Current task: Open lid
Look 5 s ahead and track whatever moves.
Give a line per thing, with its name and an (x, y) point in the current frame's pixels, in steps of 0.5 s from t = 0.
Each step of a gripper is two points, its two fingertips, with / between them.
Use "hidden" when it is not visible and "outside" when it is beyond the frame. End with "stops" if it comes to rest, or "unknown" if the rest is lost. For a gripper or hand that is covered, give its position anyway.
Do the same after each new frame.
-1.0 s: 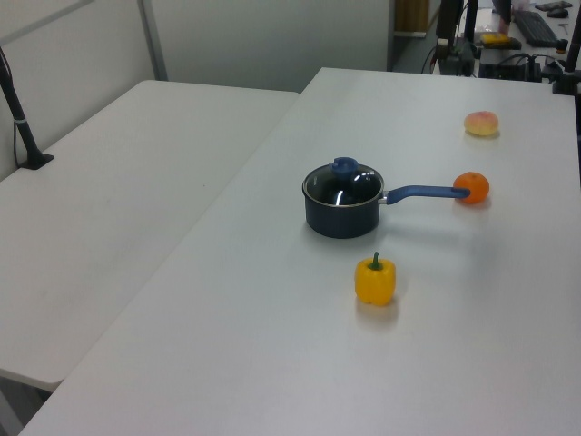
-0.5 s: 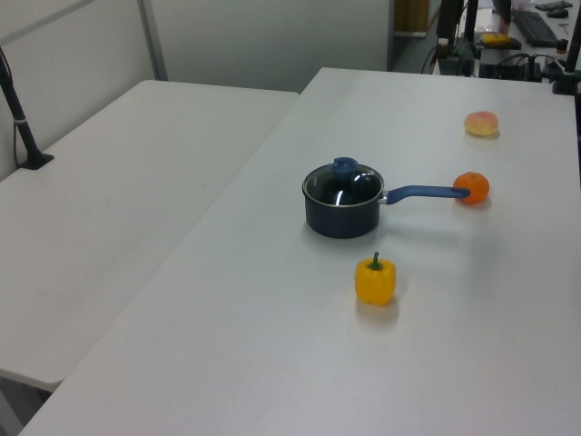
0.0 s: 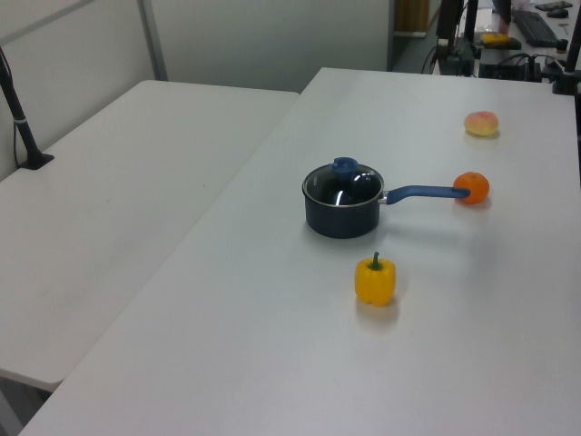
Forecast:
glass lid with blue knob: (343, 183) (343, 183) (343, 183) (343, 183) (343, 183) (343, 183) (343, 183) (344, 183) (344, 183) (343, 179) (342, 157)
gripper: (447, 46)/(441, 58) (438, 68)/(433, 81) (405, 90)/(398, 105) (371, 116)/(359, 131) (353, 134)/(338, 152) (356, 142)/(334, 162) (358, 153)/(335, 174) (358, 158)/(337, 176) (354, 162)/(338, 176) (353, 160)/(337, 174) (351, 137)/(334, 149)

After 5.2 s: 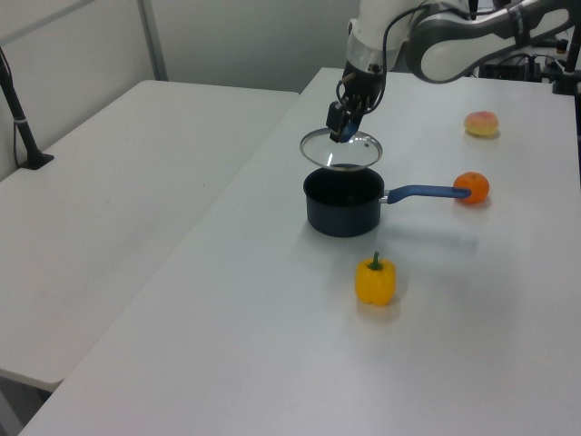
glass lid with blue knob: (341, 147) (375, 110) (419, 98) (444, 117) (431, 141) (424, 162) (424, 170) stops
gripper: (353, 128)/(336, 140) (382, 84)/(368, 95) (423, 71)/(419, 84) (444, 98)/(443, 111) (433, 120)/(432, 134) (424, 142)/(423, 156) (427, 151)/(426, 166) (431, 149)/(425, 167) (443, 109)/(434, 127) (455, 66)/(446, 80) (453, 58)/(442, 72)

